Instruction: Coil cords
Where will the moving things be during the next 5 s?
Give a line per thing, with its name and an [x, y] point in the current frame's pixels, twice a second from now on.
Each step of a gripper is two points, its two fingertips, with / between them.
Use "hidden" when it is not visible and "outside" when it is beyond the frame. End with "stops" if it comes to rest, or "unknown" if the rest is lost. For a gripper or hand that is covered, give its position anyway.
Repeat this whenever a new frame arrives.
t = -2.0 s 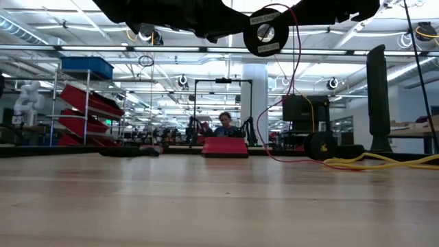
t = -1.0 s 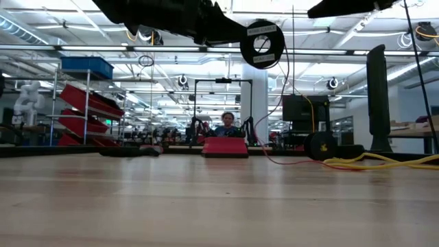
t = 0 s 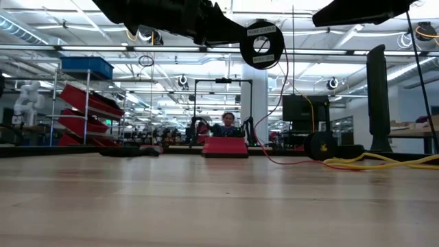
black cable spool with white labels: [262, 45] [262, 45] [262, 45] [261, 45] [256, 58] [251, 65] [249, 69] [247, 73] [244, 76] stops
thin red wire: [283, 129] [283, 129] [283, 129] [283, 130] [279, 123] [269, 133] [275, 139] [278, 136] [271, 132] [265, 128] [268, 136]
robot's left gripper: [252, 36]/[252, 36] [252, 36]/[252, 36] [252, 35]/[252, 35] [252, 36]/[252, 36] [248, 47]/[248, 47] [242, 56]/[242, 56] [242, 58]/[242, 58] [239, 64]/[239, 64] [235, 71]/[235, 71] [232, 72]/[232, 72] [237, 63]/[237, 63]
robot's right gripper: [316, 20]/[316, 22] [314, 16]/[315, 21] [288, 45]/[291, 45] [284, 57]/[287, 56] [284, 45]/[284, 45] [251, 49]/[251, 49] [274, 97]/[274, 97] [292, 50]/[292, 50] outside [269, 43]/[269, 43] [284, 98]/[284, 98]

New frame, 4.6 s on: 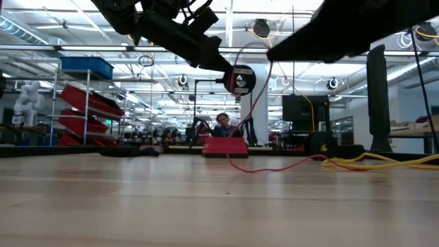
black cable spool with white labels: [239, 80] [242, 75] [245, 71] [247, 69] [249, 67] [242, 58] [226, 51] [220, 57] [222, 53] [224, 58] [225, 63]
thin red wire: [264, 128] [269, 138] [273, 146] [273, 146] [274, 146] [272, 145] [269, 144] [268, 144] stops
robot's left gripper: [233, 69]/[233, 69] [237, 63]/[237, 63] [238, 61]/[238, 61] [243, 55]/[243, 55] [243, 54]/[243, 54] [239, 46]/[239, 46] [216, 44]/[216, 44] [215, 47]/[215, 47] [216, 43]/[216, 43] [213, 49]/[213, 49] [209, 60]/[209, 60]
robot's right gripper: [271, 56]/[271, 56] [287, 101]/[288, 101] [287, 72]/[293, 72] [257, 78]/[266, 78] [245, 81]/[253, 81] [231, 68]/[238, 69] [222, 63]/[229, 65] [224, 79]/[231, 80] [223, 88]/[230, 88] [229, 87]/[229, 87] [222, 65]/[222, 65]

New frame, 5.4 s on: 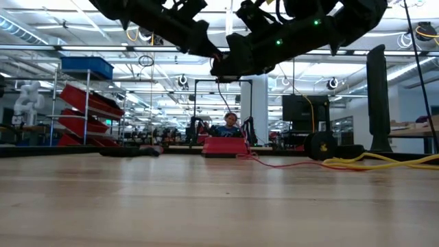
black cable spool with white labels: [226, 67] [212, 74] [198, 82] [214, 73] [230, 56] [215, 51] [211, 57] [212, 55] stops
thin red wire: [265, 145] [270, 142] [274, 140] [267, 134] [275, 148] [276, 147] [272, 147] [268, 145] [264, 144] [261, 143] [261, 143]
robot's left gripper: [222, 56]/[222, 56] [217, 40]/[217, 40] [197, 71]/[197, 71] [207, 64]/[207, 64] [222, 47]/[222, 47] [210, 43]/[210, 43] [206, 49]/[206, 49] [208, 47]/[208, 47] stops
robot's right gripper: [214, 73]/[214, 73] [246, 108]/[246, 108] [243, 82]/[243, 82] [225, 53]/[225, 53] [237, 101]/[237, 101] [267, 120]/[267, 120] [256, 125]/[262, 120] [219, 76]/[228, 76] [235, 117]/[241, 115] [263, 128]/[264, 124] [227, 68]/[234, 71]

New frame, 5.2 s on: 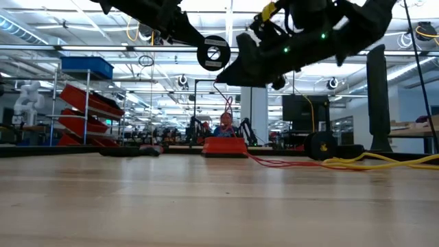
black cable spool with white labels: [213, 54] [210, 59] [206, 64] [202, 69] [214, 84] [223, 67] [198, 84] [209, 64] [220, 45] [213, 59] [205, 74]
robot's left gripper: [208, 45]/[208, 45] [209, 44]/[209, 44] [209, 44]/[209, 44] [199, 59]/[199, 59] [211, 73]/[211, 73] [217, 55]/[217, 55] [196, 72]/[196, 72] [202, 60]/[202, 60] [213, 36]/[213, 36] [216, 41]/[216, 41] [201, 69]/[201, 69]
robot's right gripper: [220, 78]/[228, 82] [217, 82]/[225, 87] [220, 82]/[224, 84] [225, 87]/[225, 87] [216, 64]/[216, 64] [232, 100]/[232, 100] [255, 94]/[255, 94] [234, 43]/[234, 43] [232, 54]/[232, 54] [262, 104]/[262, 104] [279, 118]/[280, 118]

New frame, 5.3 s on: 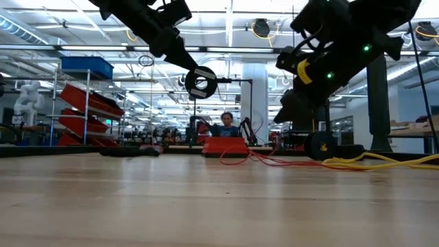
black cable spool with white labels: [201, 82] [206, 76] [206, 74] [206, 72] [206, 71] [205, 78] [201, 96] [224, 86] [212, 113] [222, 130] [231, 144]
thin red wire: [267, 152] [263, 150] [263, 150] [263, 151] [263, 152] [263, 151] [261, 148] [263, 147] [265, 154] [273, 153] [280, 152]
robot's left gripper: [199, 71]/[199, 71] [203, 65]/[203, 65] [204, 63]/[204, 63] [204, 63]/[204, 63] [205, 61]/[205, 61] [202, 65]/[202, 65] [200, 84]/[200, 84] [219, 75]/[219, 75] [210, 101]/[210, 101] [217, 130]/[217, 130] [220, 129]/[221, 130]
robot's right gripper: [277, 120]/[280, 116] [243, 81]/[248, 80] [221, 100]/[226, 100] [216, 94]/[222, 95] [218, 98]/[221, 99] [224, 102]/[224, 102] [221, 80]/[221, 80] [211, 73]/[211, 73] [223, 106]/[223, 106] [234, 124]/[234, 124] [233, 122]/[233, 122]

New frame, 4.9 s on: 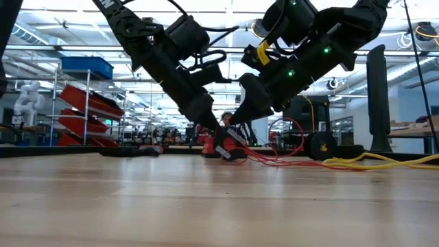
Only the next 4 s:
black cable spool with white labels: [230, 144] [238, 144] [246, 144] [248, 144] [250, 145] stops
robot's left gripper: [219, 130]/[220, 131] [228, 123]/[229, 124] [231, 123]/[232, 124] [238, 127]/[241, 129] [241, 124]/[245, 125] [252, 132]/[255, 132] [256, 131]/[258, 131] [254, 135]/[254, 135] [247, 131]/[247, 131]
robot's right gripper: [232, 121]/[232, 121] [232, 123]/[232, 123] [237, 130]/[237, 130] [237, 130]/[237, 130] [237, 129]/[237, 129] [235, 127]/[235, 127] [236, 128]/[236, 128] [236, 128]/[236, 128] [241, 132]/[244, 131]

